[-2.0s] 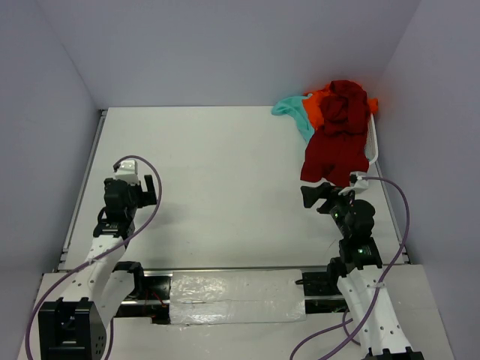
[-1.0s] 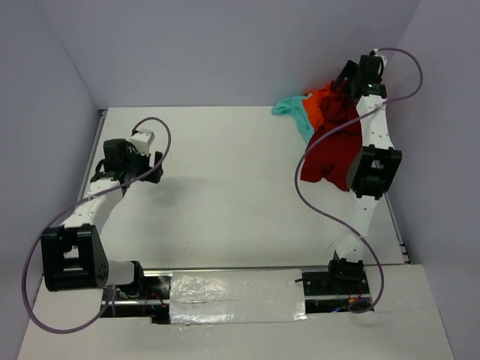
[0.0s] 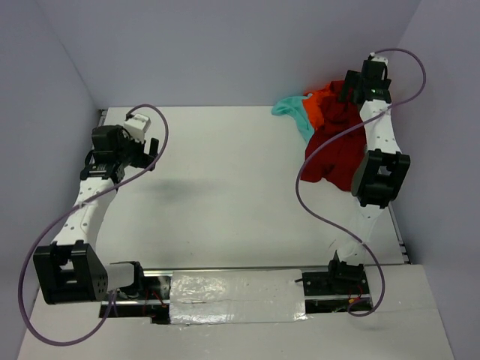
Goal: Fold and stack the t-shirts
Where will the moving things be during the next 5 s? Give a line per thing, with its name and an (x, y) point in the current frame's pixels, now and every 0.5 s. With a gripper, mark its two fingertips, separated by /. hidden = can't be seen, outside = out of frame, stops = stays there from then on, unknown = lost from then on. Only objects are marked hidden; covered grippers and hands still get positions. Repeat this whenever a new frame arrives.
dark red t-shirt: (337, 140) (337, 141) (339, 139) (331, 127) (252, 114) (193, 175) (189, 170) (190, 169) (193, 168) (197, 167) (199, 169)
robot's left gripper: (135, 147)/(158, 155) (135, 150)/(157, 159) (135, 149)/(157, 158) (130, 145)/(153, 151) (99, 100)/(123, 101) (136, 126)/(153, 133) (184, 207)/(191, 227) (196, 208)/(196, 208) (122, 148)/(122, 148) (131, 141)/(133, 142) (109, 165)/(124, 162)
robot's right gripper: (347, 98)/(370, 104) (343, 125)/(353, 126) (356, 118)/(356, 118) (365, 66)/(365, 66) (254, 78)/(254, 78) (223, 144)/(236, 146) (201, 133)/(214, 135) (197, 152)/(197, 152) (252, 144)/(252, 144) (266, 185)/(266, 185) (260, 184)/(260, 184)

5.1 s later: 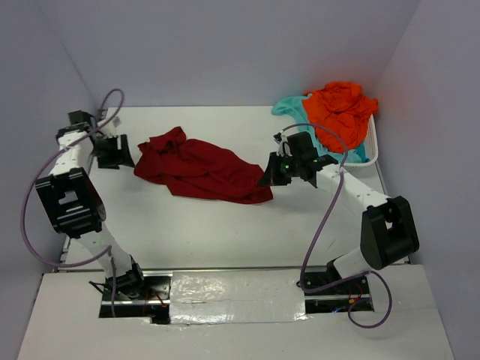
dark red t-shirt: (199, 169) (199, 169) (200, 165) (204, 145) (213, 131) (215, 169) (215, 168) (214, 166) (208, 179) (202, 192) (195, 188)
robot's left gripper: (120, 168)/(134, 166) (140, 172)/(151, 172) (148, 176)/(148, 176) (124, 81)/(124, 81) (115, 129)/(115, 129) (127, 226)/(127, 226) (122, 220)/(122, 220) (113, 190)/(113, 190) (53, 96)/(53, 96) (48, 84)/(48, 84) (105, 121)/(105, 121)
robot's right gripper: (260, 184)/(260, 184) (260, 186)/(260, 186) (261, 184)/(261, 184) (274, 95)/(274, 95) (281, 164)/(281, 164) (278, 219)/(292, 221) (271, 223)/(282, 223) (276, 213)/(276, 213) (351, 141)/(351, 141) (355, 110)/(355, 110) (255, 95)/(255, 95)

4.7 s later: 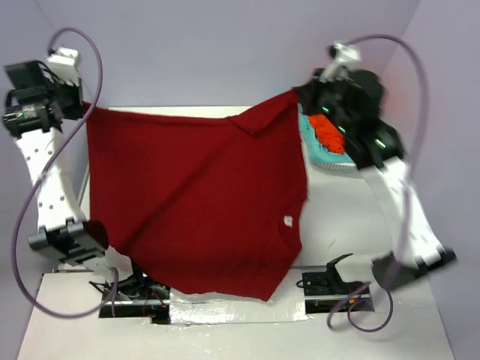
dark red t-shirt: (197, 195) (194, 183) (191, 171) (191, 171) (191, 171) (191, 171) (191, 170) (195, 169) (201, 179) (199, 198) (199, 200)
robot's left gripper: (84, 105)/(84, 105) (112, 123)/(112, 123) (90, 113)/(111, 111) (88, 199)/(106, 196) (101, 217)/(116, 214) (107, 220)/(107, 220) (106, 217)/(106, 217) (99, 161)/(99, 161) (108, 222)/(108, 222) (97, 227)/(103, 228) (122, 135)/(130, 136)
robot's right gripper: (296, 88)/(296, 88) (242, 98)/(244, 98) (248, 91)/(269, 92) (264, 209)/(274, 208) (255, 235)/(268, 231) (257, 233)/(267, 229) (252, 235)/(258, 232) (276, 172)/(276, 172) (278, 239)/(278, 239) (279, 247)/(279, 247) (279, 250)/(279, 250)

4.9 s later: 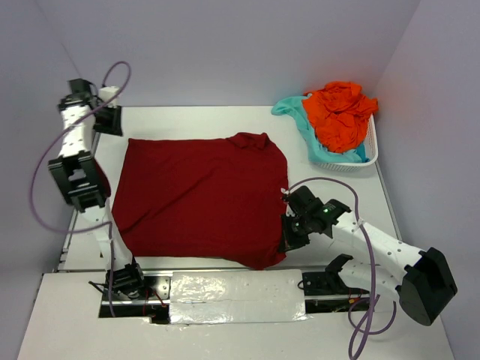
dark red t-shirt: (199, 200) (199, 200) (199, 200) (199, 200) (199, 199) (198, 197) (197, 193) (197, 192) stops
robot's left gripper: (114, 134)/(122, 135) (124, 149)/(131, 149) (127, 140)/(130, 140) (127, 140)/(131, 140) (132, 143)/(132, 143) (125, 131)/(125, 131) (120, 131)/(132, 130) (83, 162)/(95, 172) (103, 231)/(111, 243) (108, 249)/(112, 255) (106, 238)/(106, 238)
robot's right gripper: (279, 251)/(279, 251) (278, 250)/(278, 250) (279, 250)/(279, 250) (279, 250)/(279, 250) (279, 250)/(279, 250) (280, 250)/(280, 250) (274, 241)/(274, 241) (271, 231)/(271, 231) (271, 230)/(271, 230) (275, 226)/(275, 226) (278, 228)/(278, 228)

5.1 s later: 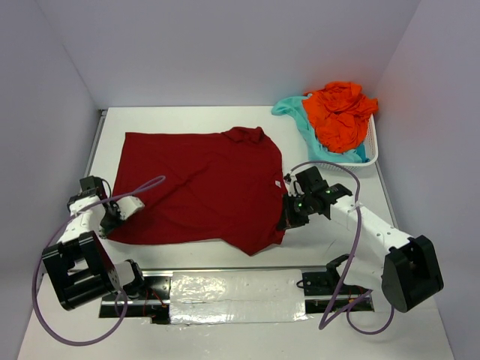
dark red t-shirt: (199, 189) (199, 189) (200, 187) (202, 178) (202, 174) (202, 173) (201, 173) (201, 173) (202, 189) (203, 198) (202, 197)
robot's left gripper: (104, 234)/(106, 236) (106, 238)/(111, 248) (103, 245)/(103, 245) (109, 200)/(109, 200) (115, 183)/(115, 183) (117, 180)/(121, 182) (95, 186)/(116, 186) (120, 199)/(120, 198) (113, 223)/(113, 223) (88, 178)/(103, 182) (240, 198)/(234, 211)
robot's right gripper: (278, 228)/(278, 228) (277, 228)/(277, 228) (277, 228)/(277, 228) (277, 195)/(277, 195) (274, 177)/(274, 177) (267, 170)/(276, 170) (276, 180)/(297, 184) (282, 209)/(282, 209) (291, 228)/(291, 228) (292, 203)/(299, 207) (279, 187)/(284, 188)

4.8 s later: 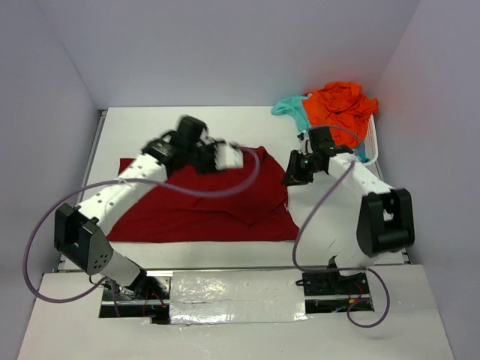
robot's left gripper: (216, 156)/(217, 169) (252, 217)/(245, 229) (249, 224)/(249, 224) (247, 198)/(247, 198) (249, 203)/(248, 218) (160, 206)/(170, 221) (120, 213)/(130, 228) (134, 208)/(140, 229) (234, 195)/(228, 212) (253, 207)/(246, 220) (248, 212)/(241, 221)
robot's right gripper: (282, 183)/(286, 184) (278, 187)/(286, 188) (280, 195)/(286, 195) (278, 193)/(288, 195) (280, 197)/(295, 201) (277, 234)/(290, 240) (291, 236)/(291, 236) (285, 226)/(304, 235) (278, 192)/(285, 194) stops

